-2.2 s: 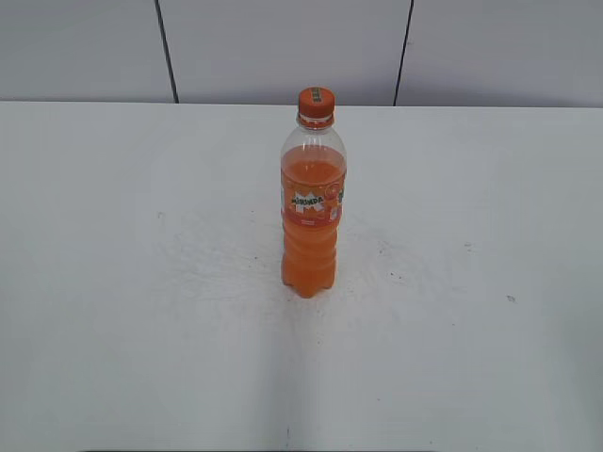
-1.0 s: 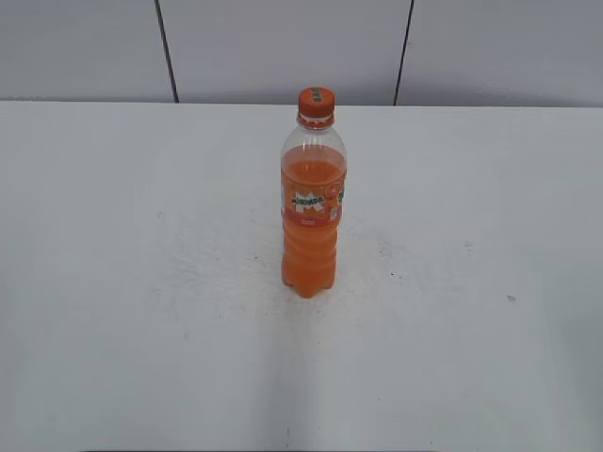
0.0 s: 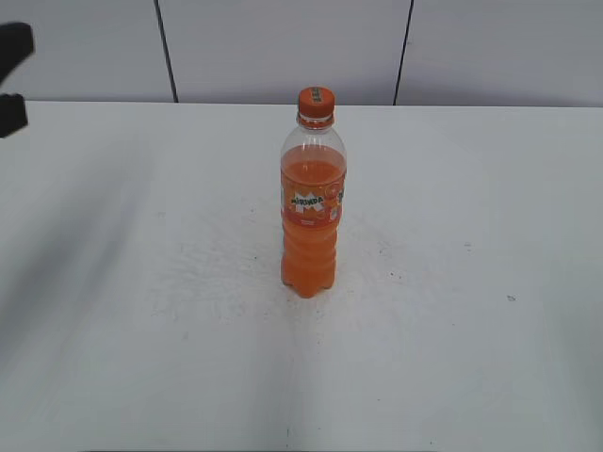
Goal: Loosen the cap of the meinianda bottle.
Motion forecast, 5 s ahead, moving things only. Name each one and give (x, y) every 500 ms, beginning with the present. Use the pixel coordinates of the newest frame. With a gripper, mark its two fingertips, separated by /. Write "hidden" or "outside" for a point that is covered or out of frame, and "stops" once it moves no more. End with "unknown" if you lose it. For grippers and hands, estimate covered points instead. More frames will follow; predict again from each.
robot's left gripper: outside/(20, 28) (127, 97)/(167, 123) (191, 172)/(212, 211) (250, 191)/(261, 232) (312, 191)/(321, 229) (328, 197)/(336, 228) (330, 199)/(336, 225) stops

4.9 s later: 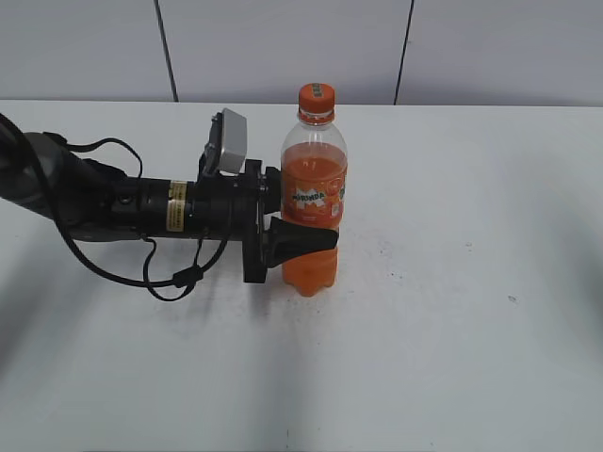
orange bottle cap: (317, 97) (317, 95) (317, 95) (317, 95) (317, 95) (317, 95) (317, 95) (317, 96) (316, 97) (347, 86) (407, 64)
robot's right gripper: outside outside (486, 27)/(531, 37) (361, 45)/(407, 52) (307, 62)/(352, 66) (298, 85)/(342, 88) (303, 95)/(339, 96) (307, 102)/(331, 94) (317, 113)/(322, 91) (315, 117)/(314, 94) (332, 54)/(338, 31)

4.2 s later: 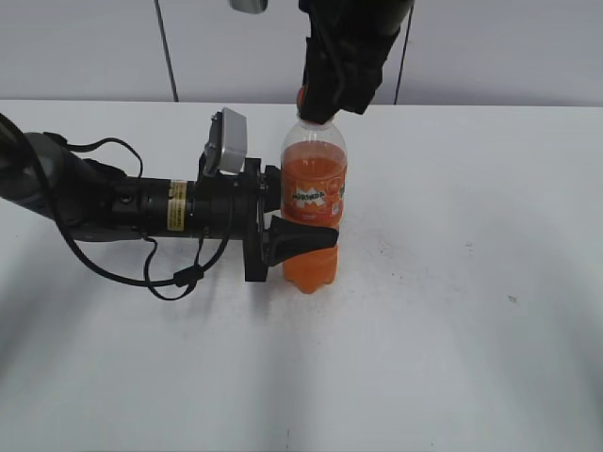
orange bottle cap: (316, 97) (376, 75) (435, 54) (483, 37) hidden (601, 264) (589, 291) (584, 294) (583, 294) (571, 295) (558, 296)
robot's right gripper: (319, 115)/(318, 92) (317, 98)/(316, 74) (375, 24)/(391, 3) (508, 62)/(534, 55) outside (590, 265)/outside (575, 289)/(598, 290) (569, 293)/(591, 295) (569, 293)/(591, 294) (560, 290)/(582, 292) (544, 296)/(566, 297)

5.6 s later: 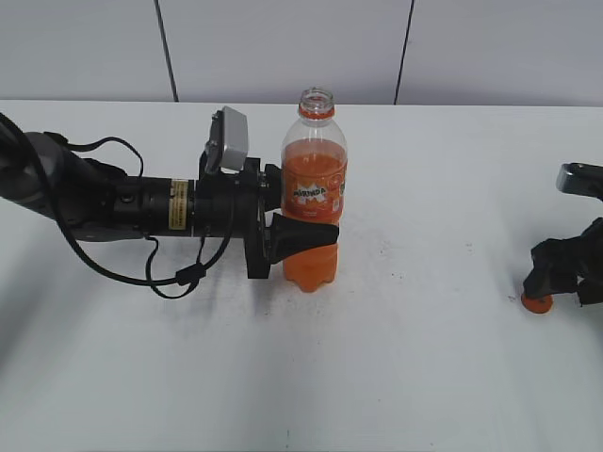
robot's left gripper: (328, 194)/(336, 219) (328, 194)/(336, 219) (327, 186)/(339, 219) (326, 179)/(339, 212) (329, 133)/(343, 168) (331, 71)/(345, 109) outside outside (8, 101)/(73, 104) outside/(8, 207) outside
robot's right gripper: (532, 295)/(576, 297) (532, 274)/(577, 277) (546, 235)/(593, 238) (548, 238)/(595, 241) (549, 243)/(596, 245) (548, 237)/(595, 241) (573, 185)/outside (592, 179)/outside outside outside outside

